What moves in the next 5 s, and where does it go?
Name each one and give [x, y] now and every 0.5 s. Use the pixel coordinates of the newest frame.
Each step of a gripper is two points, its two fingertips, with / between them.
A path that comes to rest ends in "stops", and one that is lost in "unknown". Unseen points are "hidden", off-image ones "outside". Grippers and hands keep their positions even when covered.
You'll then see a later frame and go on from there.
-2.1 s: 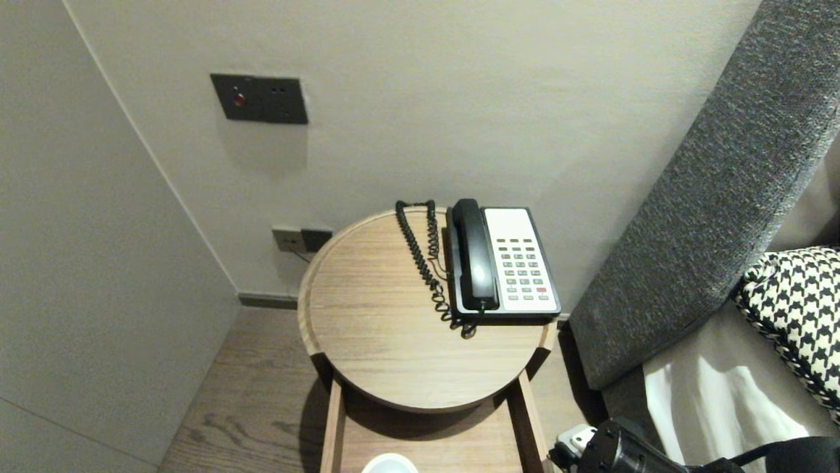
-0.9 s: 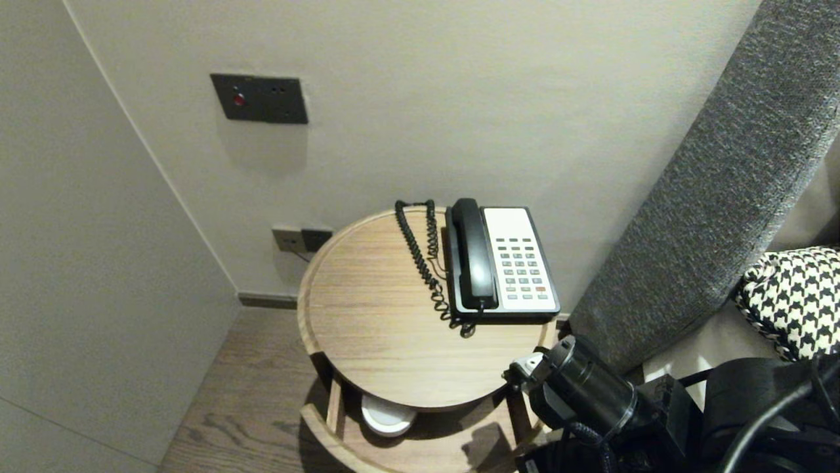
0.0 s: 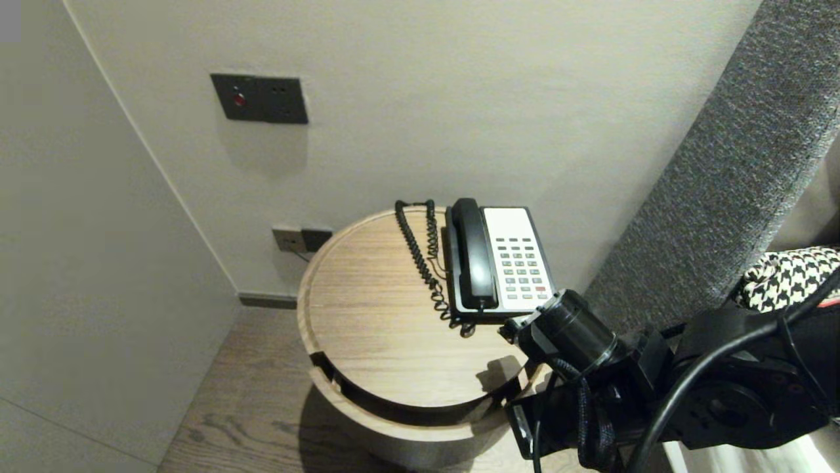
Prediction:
robot's right gripper: [517, 416]/[519, 415] [515, 398]/[517, 398] [516, 396]/[518, 396] [539, 427]/[541, 427] [592, 450]/[595, 449] [645, 449]/[648, 449] [673, 418]/[676, 418] [701, 393]/[704, 394] [735, 338]/[738, 339] [836, 243]/[839, 244] outside

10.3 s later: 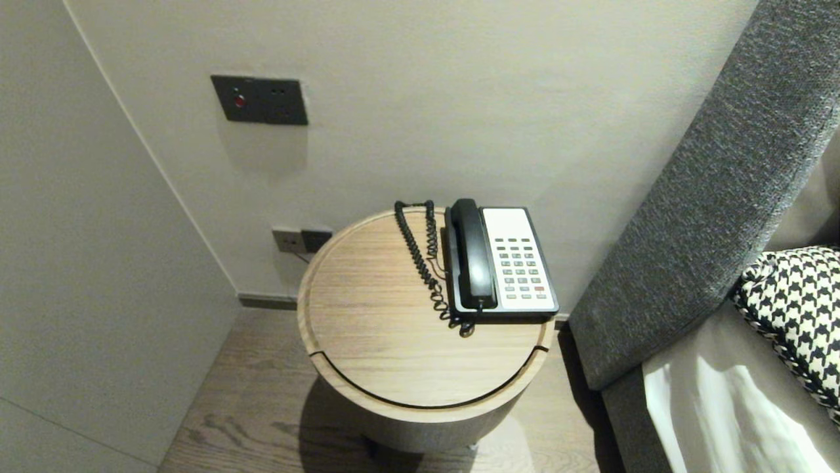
curved wooden drawer: [427, 409] [427, 409] [427, 409] [427, 409] [427, 409] [427, 409] [427, 409] [427, 414] [428, 428] [431, 438] [434, 448]
robot's left gripper: outside [27, 420]/[30, 420] [181, 395]/[183, 395] [308, 358]/[309, 358] [354, 352]/[356, 352] [362, 375]/[364, 375] [371, 387]/[373, 387] [373, 400]/[374, 401] [368, 423]/[369, 424] [358, 472]/outside outside

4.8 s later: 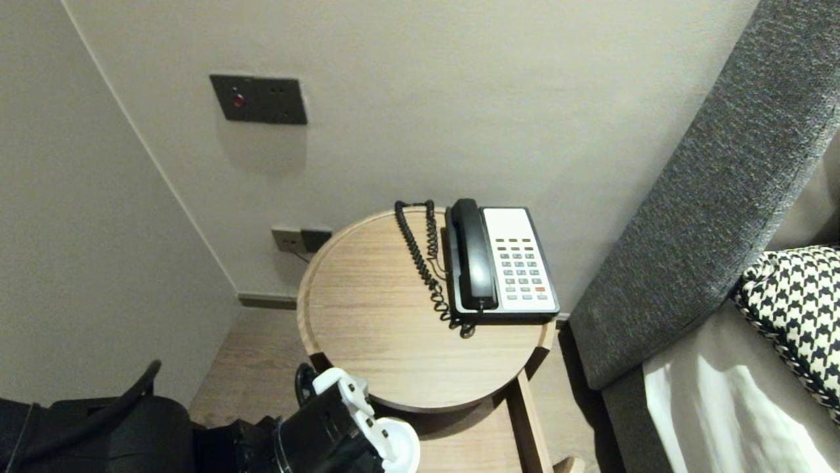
round white jar: [390, 448] [389, 471] [388, 472] [388, 472] hidden hidden hidden hidden hidden hidden hidden
robot's left gripper: outside outside outside outside [381, 453]/[383, 453] [351, 460]/[403, 470] [351, 466]/outside [351, 471]/outside outside outside outside

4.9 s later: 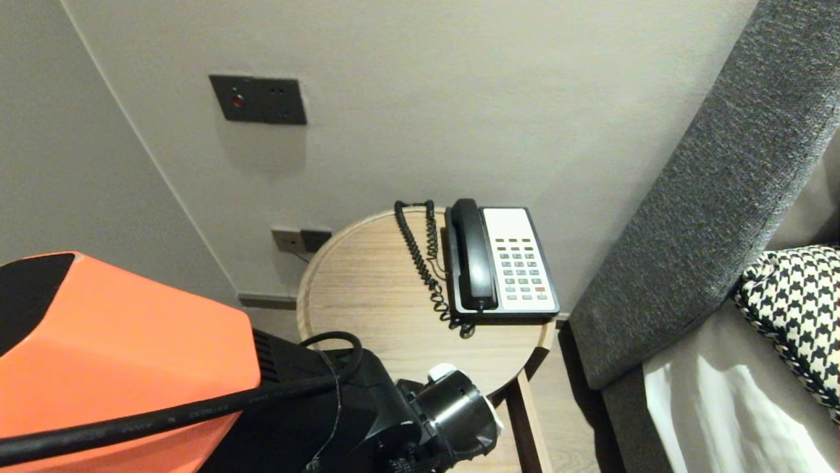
round white jar: hidden hidden hidden [390, 447] [382, 406] [354, 363] [360, 346] [374, 347] [378, 352] stops
robot's left gripper: outside outside outside [352, 467]/outside [344, 415]/[414, 429] [320, 352]/[385, 360] [339, 337]/[398, 345] [349, 344]/[406, 353] [352, 349]/[408, 358] [353, 351]/[409, 361] [353, 346]/[419, 357]

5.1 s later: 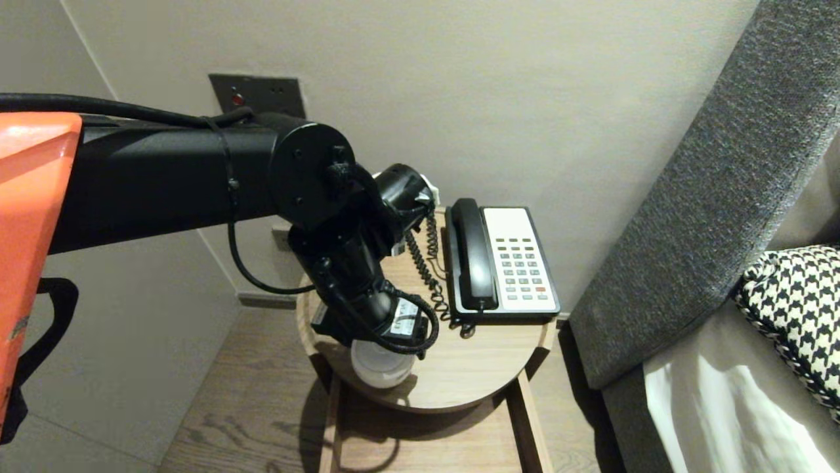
robot's left gripper: [354, 343]/[422, 354] [341, 316]/[412, 324] [246, 318]/[256, 318] outside outside outside outside outside outside outside outside

